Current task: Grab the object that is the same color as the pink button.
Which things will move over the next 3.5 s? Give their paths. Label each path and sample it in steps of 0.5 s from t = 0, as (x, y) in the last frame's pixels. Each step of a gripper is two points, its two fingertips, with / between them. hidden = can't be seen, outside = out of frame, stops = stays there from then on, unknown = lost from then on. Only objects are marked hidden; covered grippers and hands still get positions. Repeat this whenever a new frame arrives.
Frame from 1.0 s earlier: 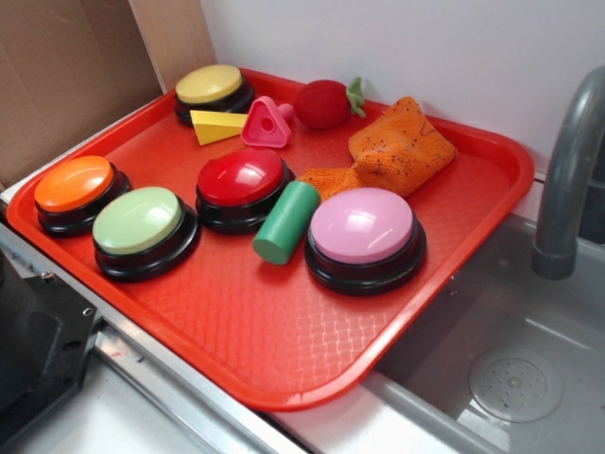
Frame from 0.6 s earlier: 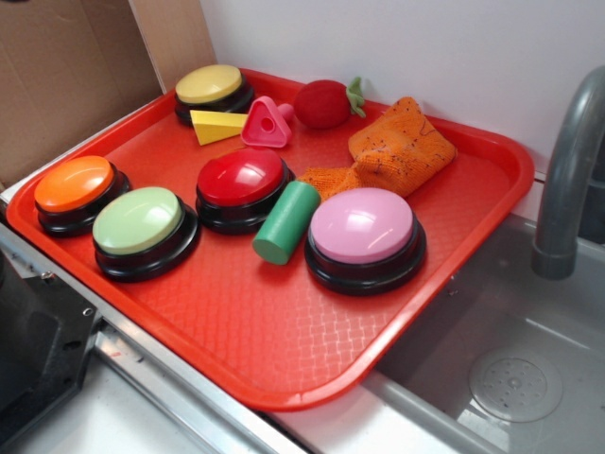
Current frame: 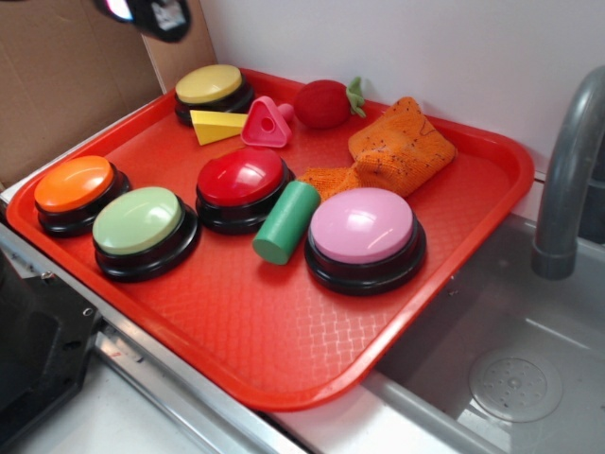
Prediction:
pink triangular toy screw: (268, 123) (268, 123) (268, 123) (268, 123) (268, 125) (272, 121) (263, 97) (228, 56)
robot's right gripper: (135, 24)/(174, 37) (239, 68)/(259, 86) (288, 88)/(292, 101) (282, 95)/(270, 109) (276, 111)/(260, 128) (275, 121)/(266, 131) (261, 96)/(260, 104) (206, 54)/(220, 55)

